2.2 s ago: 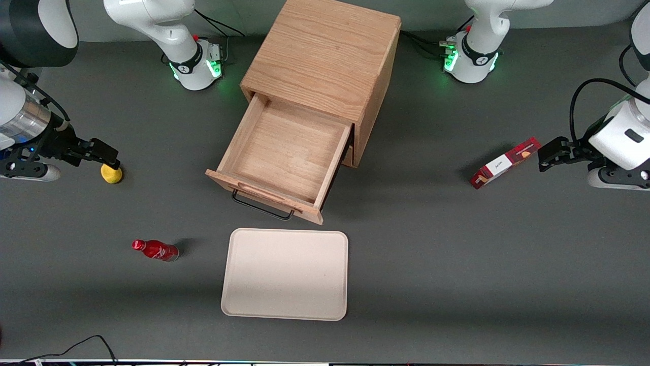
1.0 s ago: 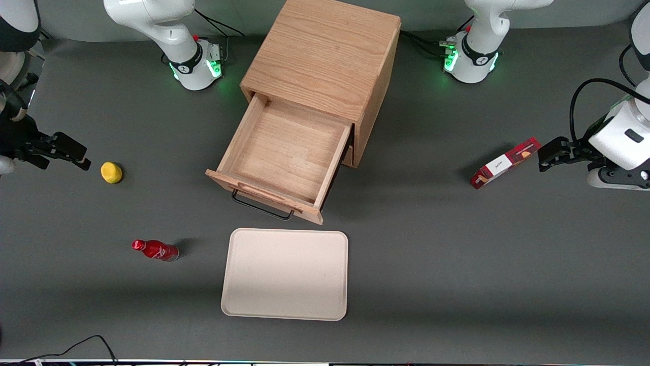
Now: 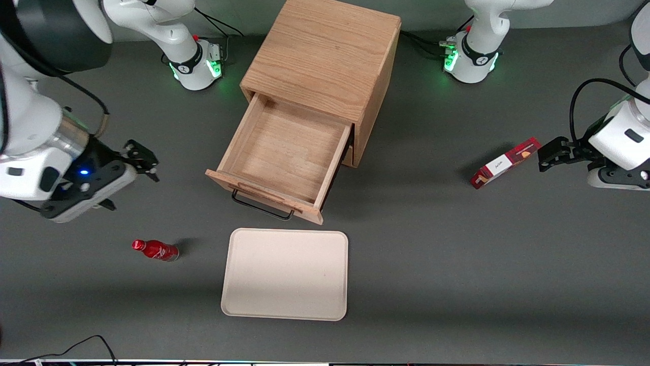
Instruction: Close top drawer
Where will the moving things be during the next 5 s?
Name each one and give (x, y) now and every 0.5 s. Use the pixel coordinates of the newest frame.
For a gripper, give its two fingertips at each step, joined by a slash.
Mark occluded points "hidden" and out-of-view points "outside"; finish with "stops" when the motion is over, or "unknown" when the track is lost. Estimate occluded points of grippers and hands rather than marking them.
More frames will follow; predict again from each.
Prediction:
wooden top drawer: (284, 153) (284, 153) (284, 153) (284, 153) (284, 153) (284, 153) (285, 151) (286, 150) (286, 148) (291, 140) (295, 131)
gripper: (113, 205)/(153, 179) (171, 206)/(204, 175) (190, 221)/(212, 187) (214, 232)/(231, 199) (228, 235)/(243, 204) (235, 235)/(251, 205) (240, 234)/(257, 206) (244, 230)/(260, 203) (245, 223)/(261, 196) (250, 213)/(266, 186) (256, 201)/(272, 175)

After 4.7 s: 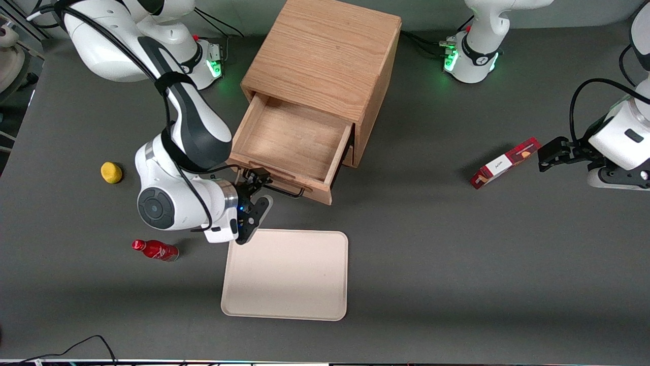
wooden top drawer: (294, 135) (297, 128) (301, 118) (305, 111) (309, 101) (312, 96) (315, 89) (318, 84) stops
gripper: (254, 208)/(270, 181) (257, 198)/(274, 173) (263, 186)/(280, 161) (268, 177)/(285, 152) (276, 165)/(293, 139) (276, 162)/(293, 136) (282, 153)/(299, 129) (284, 147)/(302, 123) (285, 145)/(303, 121) (283, 134)/(303, 107) (220, 106)/(253, 86)

